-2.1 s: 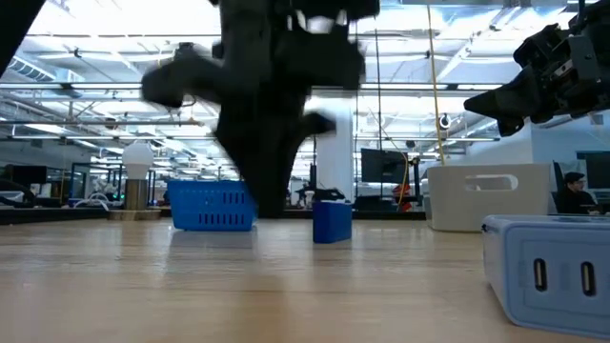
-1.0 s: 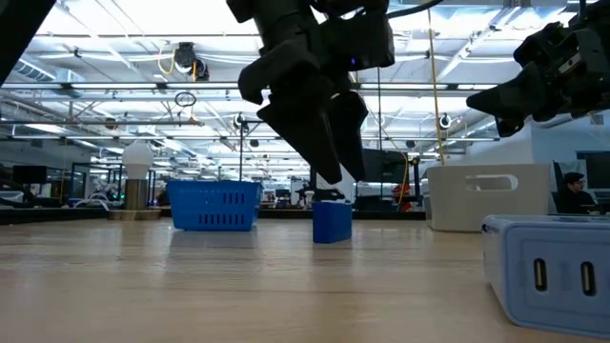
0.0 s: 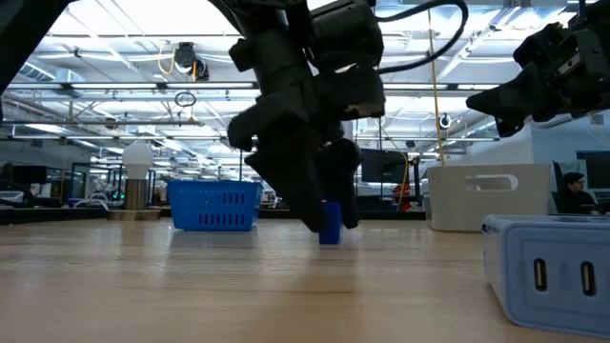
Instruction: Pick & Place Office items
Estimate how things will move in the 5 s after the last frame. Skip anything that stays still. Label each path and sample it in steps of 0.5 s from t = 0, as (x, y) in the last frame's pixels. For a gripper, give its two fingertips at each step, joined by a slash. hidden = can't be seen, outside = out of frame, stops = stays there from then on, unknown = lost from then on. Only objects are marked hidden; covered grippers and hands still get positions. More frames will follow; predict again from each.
small blue box: (332, 222) (332, 222) (333, 222) (327, 194) (296, 51) (215, 5) (188, 48) (193, 62) (199, 91) (212, 156) hidden
robot's left gripper: (360, 226)/(328, 232) (358, 228)/(335, 232) (351, 229)/(345, 231) (363, 210)/(345, 212) (322, 72)/(298, 61) (237, 10)/outside (209, 49)/(181, 26) (193, 70)/(167, 49) (215, 91)/(209, 67) (231, 170)/(225, 163) (238, 167)/(234, 164)

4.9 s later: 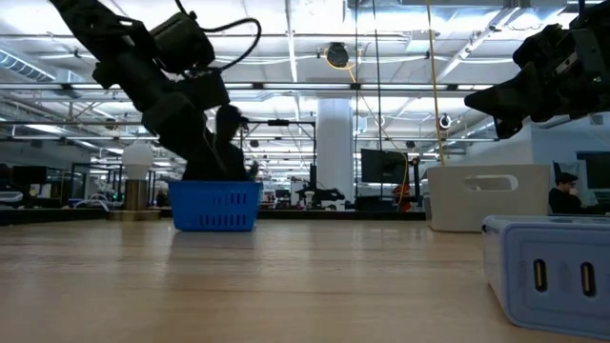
pale blue USB charger: (556, 274) (556, 274) (556, 274) (556, 274) (556, 274) (556, 274) (556, 274) (556, 274) (556, 274) (557, 274) (442, 4)
robot's left gripper: (233, 180)/(229, 178) (219, 70)/(212, 60) (184, 76)/(184, 76) (177, 98)/(177, 98) (178, 99)/(178, 99) (176, 112)/(175, 111) stops
robot's right gripper: (470, 120)/(470, 120) (470, 120)/(470, 120) (470, 119)/(470, 119) (471, 113)/(470, 113) (464, 97)/(464, 97) (487, 84)/(438, 101) outside/(456, 143) outside/(422, 217) outside/(421, 268) outside/(476, 289) (482, 33)/(404, 50)

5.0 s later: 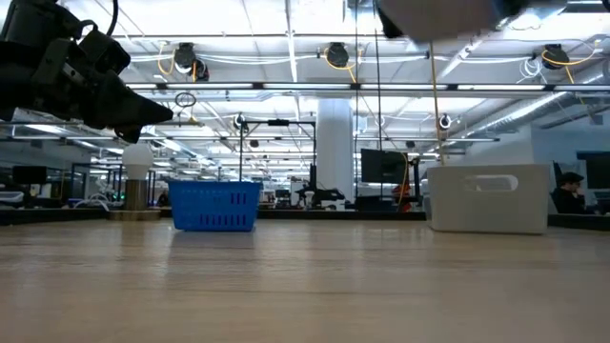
pale blue USB charger: (442, 4) (439, 0) (474, 18) (478, 21) (456, 32) (436, 69) (433, 114) (456, 158) (474, 192) hidden hidden
robot's left gripper: (175, 113)/(174, 113) (175, 115)/(174, 114) (178, 117)/(176, 116) (178, 117)/(176, 116) (179, 118)/(178, 117) (178, 120)/(177, 119) (176, 127)/(175, 126) (176, 127)/(175, 126) (178, 121)/(177, 120) (186, 64)/(186, 63) (163, 58)/(163, 58)
robot's right gripper: (482, 33)/(404, 50) outside/(435, 2) (493, 21)/(477, 39) (496, 26)/(479, 44) (483, 32)/(468, 49) (429, 90)/(426, 97) (450, 131)/(454, 132) (468, 184)/(471, 179) (468, 188)/(471, 180) (448, 95)/(447, 103) (476, 80)/(476, 80)

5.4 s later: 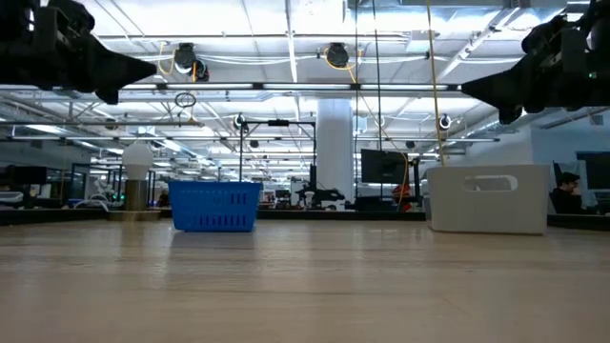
robot's left gripper: (156, 67)/(156, 67) (156, 84)/(156, 84) (156, 88)/(156, 88) (156, 90)/(156, 90) (156, 90)/(156, 89) stops
robot's right gripper: (467, 92)/(467, 92) (466, 104)/(466, 104) (465, 106)/(465, 106) (465, 98)/(465, 98) stops

